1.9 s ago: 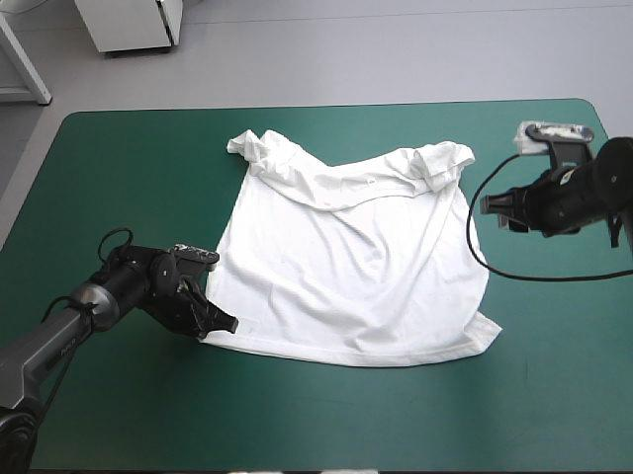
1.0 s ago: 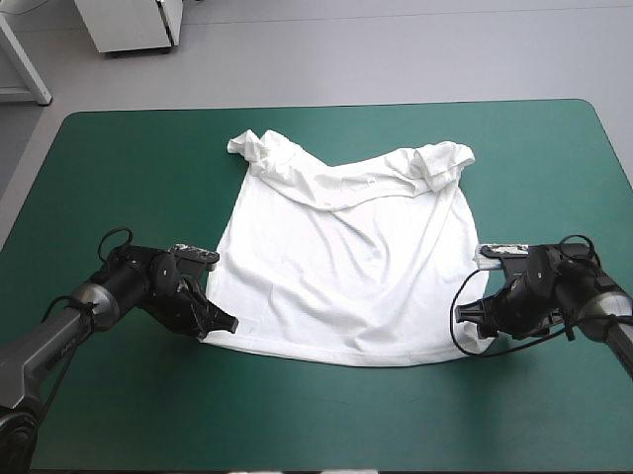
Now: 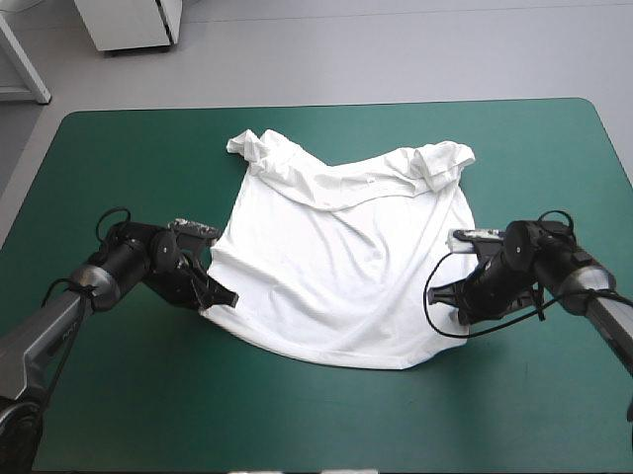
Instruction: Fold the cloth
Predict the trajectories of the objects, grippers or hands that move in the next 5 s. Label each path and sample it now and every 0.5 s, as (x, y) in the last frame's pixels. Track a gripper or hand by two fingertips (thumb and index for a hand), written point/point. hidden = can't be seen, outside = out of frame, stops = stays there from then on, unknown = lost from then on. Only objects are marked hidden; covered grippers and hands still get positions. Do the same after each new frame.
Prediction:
white T-shirt: (345, 254) (346, 198) (333, 157) (318, 212) (325, 180) (319, 82) (323, 96) (330, 139) (331, 173) (336, 207) (339, 246)
left gripper: (204, 309)/(200, 310) (187, 171)/(183, 173) (136, 13)/(131, 17) outside outside outside (219, 46)/(216, 48) (229, 141)/(226, 142) (218, 233)/(214, 234) (204, 318)/(200, 319) (187, 394)/(182, 395)
right gripper: (460, 322)/(465, 323) (492, 173)/(496, 176) (553, 10)/(559, 13) outside outside outside (438, 71)/(442, 73) (444, 164)/(448, 166) (458, 253)/(462, 254) (482, 320)/(487, 321) (494, 384)/(500, 385)

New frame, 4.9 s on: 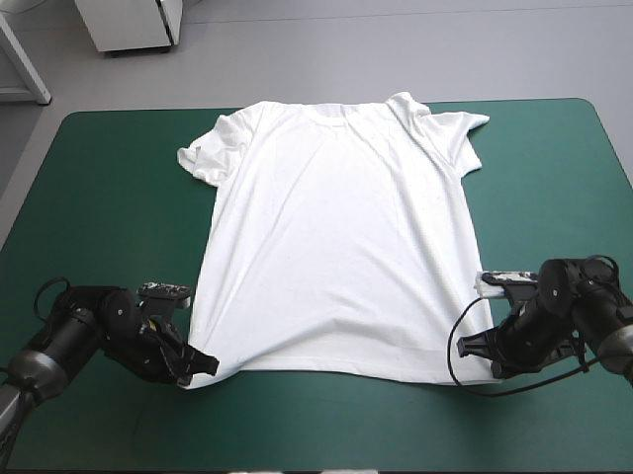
white T-shirt: (339, 241) (338, 263) stops
left gripper: (188, 384)/(184, 385) (182, 421)/(176, 422) (179, 291)/(149, 298) (190, 233)/(154, 234) (209, 233)/(177, 229) (215, 234)/(197, 232) (212, 232)/(208, 232) (212, 232)/(208, 232) (214, 232)/(210, 232) (213, 218)/(209, 218) (211, 191)/(207, 191)
right gripper: (494, 376)/(500, 377) (495, 403)/(501, 404) (506, 304)/(537, 308) (508, 261)/(549, 266) (504, 258)/(545, 263) (504, 256)/(544, 261) (492, 238)/(529, 241) (465, 211)/(499, 214) (451, 212)/(481, 216) (446, 211)/(469, 214) (450, 192)/(462, 194)
human hand: outside (162, 19)/(145, 25) (172, 31)/(166, 41) outside outside outside outside outside outside outside outside

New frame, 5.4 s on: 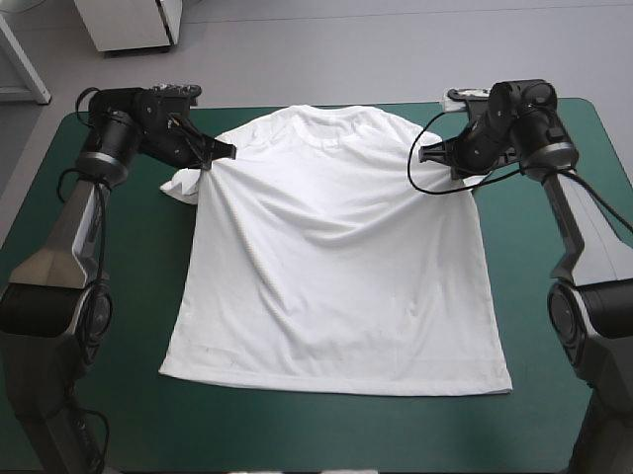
white T-shirt: (338, 257) (345, 219) (340, 138) (336, 140) (337, 117) (342, 188) (344, 235) (350, 283) stops
left gripper: (209, 169)/(205, 169) (189, 115)/(185, 116) (161, 44)/(157, 45) (175, 12)/(171, 14) (193, 76)/(189, 77) (207, 219)/(203, 220) (209, 311)/(205, 312) (196, 365)/(192, 366) (202, 352)/(172, 348) (198, 339)/(162, 332) (190, 325)/(158, 320)
right gripper: (453, 178)/(457, 179) (478, 105)/(483, 107) (516, 21)/(521, 23) (478, 13)/(483, 15) (473, 69)/(477, 71) (463, 202)/(468, 203) (477, 296)/(482, 297) (494, 369)/(499, 370) (485, 365)/(514, 367) (487, 334)/(525, 338) (495, 294)/(533, 299)

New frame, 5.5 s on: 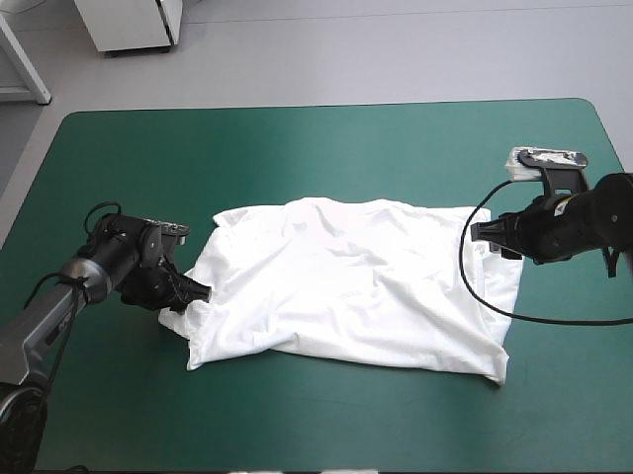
left gripper: (183, 313)/(153, 309) (185, 302)/(181, 302) (235, 282)/(229, 283) (255, 291)/(230, 288) (240, 276)/(208, 272) (226, 275)/(194, 271) stops
right gripper: (502, 256)/(541, 262) (509, 257)/(547, 262) (511, 257)/(549, 262) (515, 254)/(552, 260) (522, 247)/(556, 253) (508, 258)/(536, 263) (502, 265)/(525, 272) (494, 256)/(508, 260) (485, 247)/(491, 248) (456, 256)/(461, 256) (423, 269)/(428, 269)

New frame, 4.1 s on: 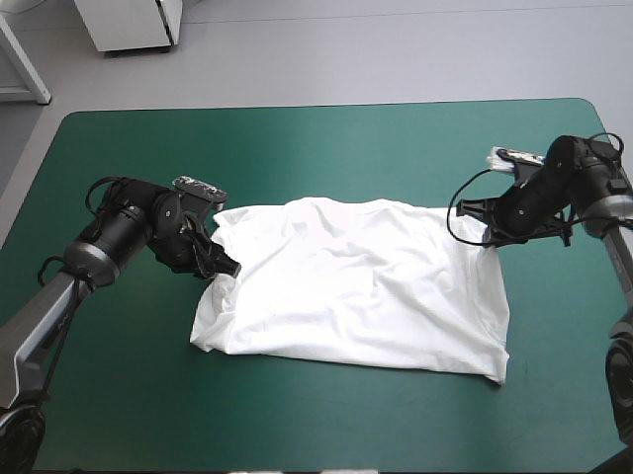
left gripper: (226, 276)/(193, 273) (226, 276)/(193, 273) (226, 276)/(193, 273) (225, 277)/(193, 273) (221, 277)/(187, 274) (207, 278)/(169, 278) (215, 334)/(178, 337) (220, 348)/(187, 348) (217, 347)/(198, 347) (212, 346)/(207, 347) (212, 346)/(207, 347)
right gripper: (484, 245)/(489, 246) (451, 258)/(455, 258) (418, 271)/(423, 271) (411, 269)/(428, 270) (421, 246)/(455, 249) (456, 263)/(496, 266) (459, 266)/(500, 271) (457, 266)/(499, 271) (469, 306)/(509, 308) (483, 355)/(520, 355) (480, 375)/(514, 376)

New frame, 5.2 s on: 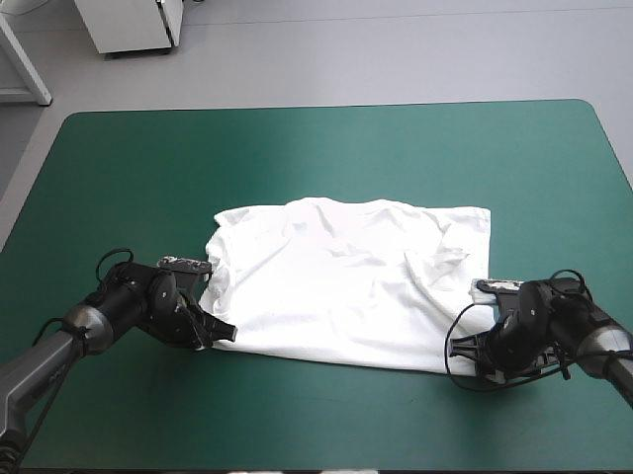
white T-shirt: (349, 283) (352, 282) (347, 254) (343, 230) (345, 224) stops
left gripper: (212, 346)/(207, 347) (219, 330)/(214, 331) (219, 256)/(214, 257) (217, 192)/(213, 193) (235, 184)/(231, 185) (243, 199)/(236, 199) (258, 199)/(234, 195) (290, 189)/(265, 184) (313, 200)/(294, 197) (330, 228)/(322, 227) (335, 235)/(330, 235)
right gripper: (478, 376)/(509, 378) (482, 369)/(488, 370) (481, 270)/(486, 272) (474, 204)/(479, 206) (458, 184)/(462, 186) (453, 198)/(462, 200) (445, 187)/(475, 190) (457, 180)/(488, 183) (464, 176)/(496, 179) (469, 173)/(500, 177) (484, 187)/(515, 194)

